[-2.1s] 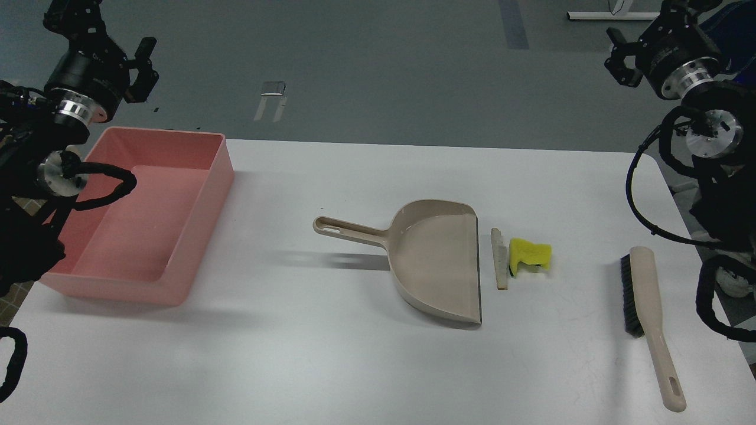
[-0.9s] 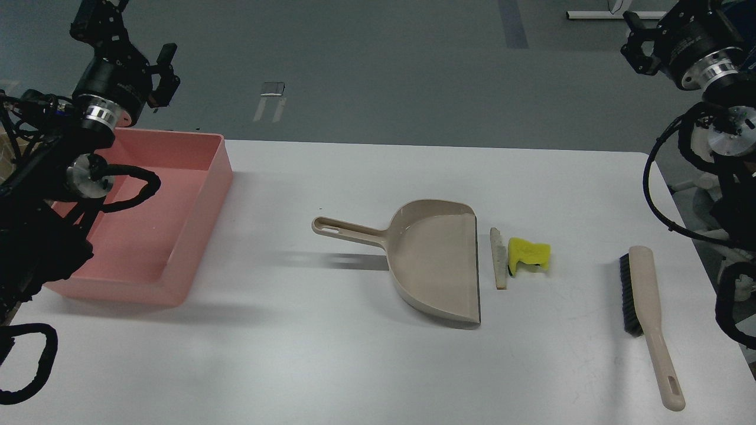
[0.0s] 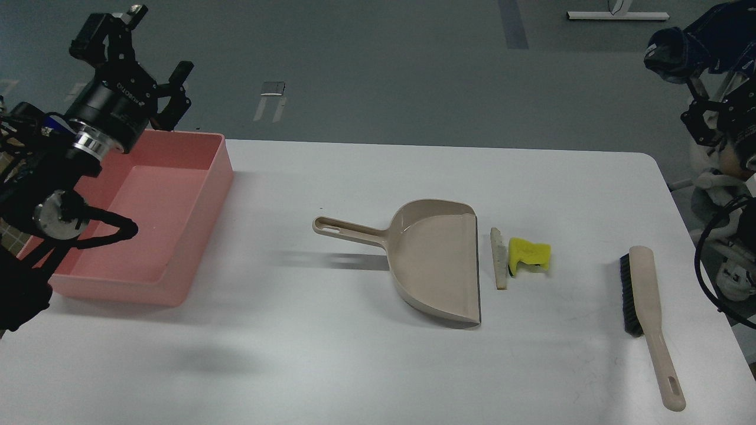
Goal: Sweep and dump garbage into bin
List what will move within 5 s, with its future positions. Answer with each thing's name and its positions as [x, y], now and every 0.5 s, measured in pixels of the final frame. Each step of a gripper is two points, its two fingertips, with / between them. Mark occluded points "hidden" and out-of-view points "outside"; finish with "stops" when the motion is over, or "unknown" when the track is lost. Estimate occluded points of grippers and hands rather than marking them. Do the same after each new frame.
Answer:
beige dustpan: [425, 254] [425, 254] [425, 254] [425, 254] [425, 254] [425, 254] [425, 254] [426, 246] [427, 232] [429, 217] [415, 210]
robot's left gripper: [141, 9]/[185, 60] [199, 95]/[232, 148] [276, 178]/[288, 223] [317, 205]/[321, 244] [327, 210]/[328, 245] [345, 203]/[346, 238] [346, 204]/[345, 236] [351, 204]/[351, 224] [347, 207]/[347, 217] [353, 200]/[352, 206] [328, 186]/[326, 191]
robot's right gripper: outside/[696, 74] outside/[728, 93] outside/[734, 96] outside/[737, 94] outside/[739, 94] outside/[741, 96] outside/[742, 96] outside/[742, 96] outside/[743, 97] outside outside

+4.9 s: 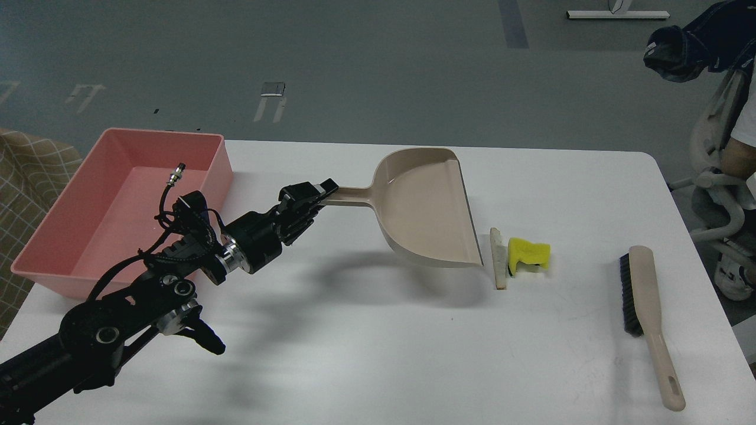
beige dustpan: [415, 207] [420, 226] [417, 236] [420, 245] [422, 247] [423, 248] [423, 246] [423, 246] [421, 257] stops
beige hand brush: [648, 316] [648, 316] [648, 316] [648, 316] [648, 316] [648, 316] [650, 316] [648, 309] [609, 295] [545, 284] [496, 271]
yellow sponge piece: [529, 255] [529, 255] [529, 255] [529, 255] [529, 255] [529, 255] [529, 255] [529, 255] [529, 255] [506, 249] [487, 241]
triangular bread slice: [499, 259] [499, 259] [499, 259] [499, 259] [499, 259] [499, 259] [499, 259] [499, 259] [499, 259] [485, 260] [477, 261]
robot's left gripper: [332, 187]/[331, 192] [334, 205]/[332, 210] [334, 208]/[332, 213] [335, 224]/[333, 229] [340, 225]/[338, 230] [339, 225]/[337, 230] [338, 224]/[337, 229] [338, 223]/[337, 229] [336, 238]/[334, 243] stops
robot's right gripper: outside outside [672, 263]/[709, 287] [654, 302]/[689, 325] [646, 322]/[675, 342] [635, 322]/[658, 339] [639, 342]/[639, 342] [637, 335]/[637, 335] [606, 319]/[606, 319] [538, 305]/[538, 305] [451, 296]/[451, 296]

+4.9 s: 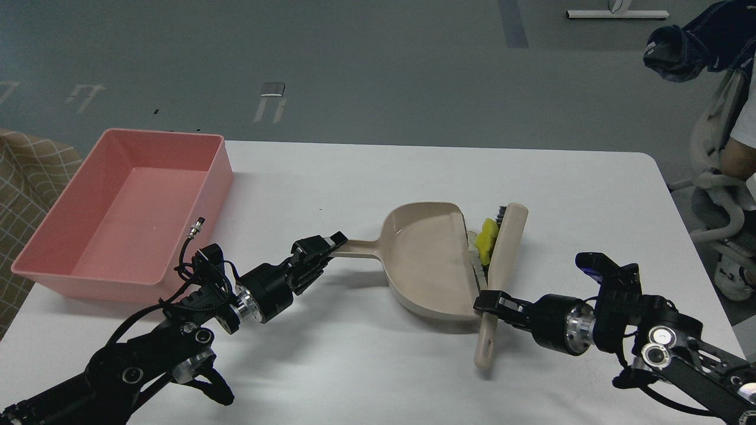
beige dustpan: [424, 260] [423, 258] [422, 260] [421, 263] [421, 263] [420, 259] [419, 255] [421, 251] [424, 242] [418, 232] [395, 197]
beige hand brush: [499, 279] [492, 254] [512, 246] [545, 258] [534, 268] [493, 262] [452, 253] [426, 242] [419, 229] [491, 203] [596, 219]
yellow sponge piece: [487, 241] hidden hidden [514, 236] [514, 236] [493, 227] [470, 216] [452, 209] [446, 202] [437, 196] [416, 162]
triangular bread slice: [477, 261] [478, 261] [479, 260] [480, 260] [480, 260] [470, 257] hidden hidden hidden [418, 227] [401, 198]
robot's left gripper: [343, 239]/[341, 245] [342, 237]/[341, 242] [341, 239]/[339, 244] [341, 244]/[339, 249] [341, 243]/[339, 248] [340, 238]/[338, 244] [342, 227]/[339, 232] [342, 225]/[340, 231] [346, 222]/[344, 227] [344, 210]/[342, 216] [314, 183]/[313, 189]
robot's right gripper: [474, 305]/[474, 305] [449, 281]/[449, 281] [480, 261]/[480, 261] [514, 262]/[514, 262] [486, 272]/[486, 272] [448, 263]/[448, 263] [394, 262]/[394, 262] [373, 252]/[373, 252] [354, 239]/[354, 239] [445, 201]/[445, 201] [564, 225]/[564, 225]

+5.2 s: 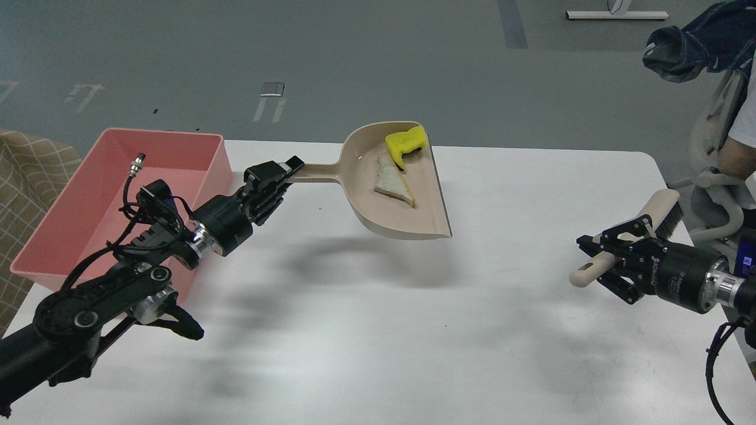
beige dustpan: [384, 179] [319, 162] [249, 157] [221, 149] [208, 141] [192, 130] [157, 148] [130, 155] [104, 156] [85, 159] [87, 97]
beige hand brush: [633, 235] [634, 245] [632, 248] [629, 259] [620, 276] [584, 268] stops
yellow sponge piece: [405, 143] [348, 132] [284, 135] [256, 129] [242, 122] [228, 111] [201, 135] [190, 158] [184, 180] [180, 190] [183, 180]
triangular bread slice: [391, 181] [331, 168] [264, 165] [237, 157] [225, 148] [211, 138] [178, 159] [156, 167] [136, 173] [135, 186] [195, 179]
robot's left gripper: [294, 160]/[294, 167] [217, 146]/[217, 153] [146, 147]/[147, 156] [101, 143]/[103, 153] [98, 136]/[100, 145] [80, 128]/[83, 137] [43, 138]/[46, 147] outside outside outside outside
robot's right gripper: [579, 243]/[579, 243] [576, 246]/[576, 246] [577, 254]/[577, 254] [586, 272]/[586, 279] [585, 273]/[590, 305] [590, 262]/[598, 310] [597, 251]/[602, 299] [604, 240]/[606, 289] [607, 236]/[607, 284] [612, 233]/[610, 282] [632, 210]/[624, 260]

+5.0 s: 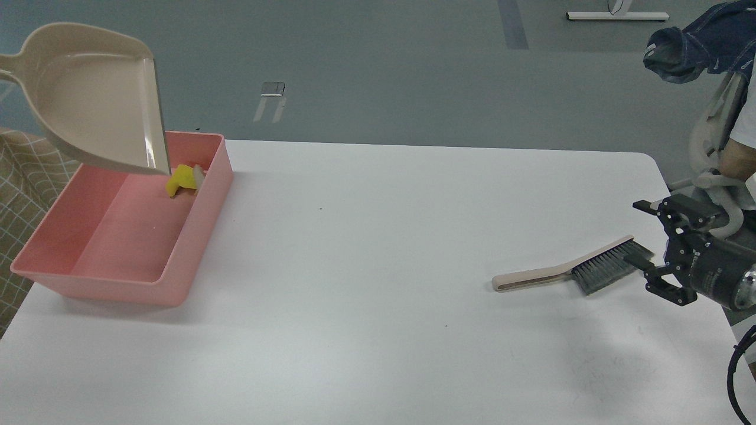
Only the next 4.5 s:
beige dustpan: [87, 94] [203, 104] [344, 142] [420, 187] [422, 228] [410, 236] [405, 236] stops
robot's left gripper: outside [97, 73]/[101, 83] [241, 124]/[243, 133] [340, 170]/[340, 177] [342, 201]/[340, 207] [332, 194]/[323, 217] [290, 163]/[285, 194] [220, 63]/[236, 107] [193, 41]/[229, 85] unknown
robot's right gripper: [635, 207]/[625, 257] [667, 142]/[630, 192] [692, 90]/[643, 141] [701, 76]/[644, 125] [704, 72]/[645, 119] [707, 74]/[646, 121] [713, 70]/[649, 115] [713, 57]/[645, 103] [650, 50]/[594, 91] unknown

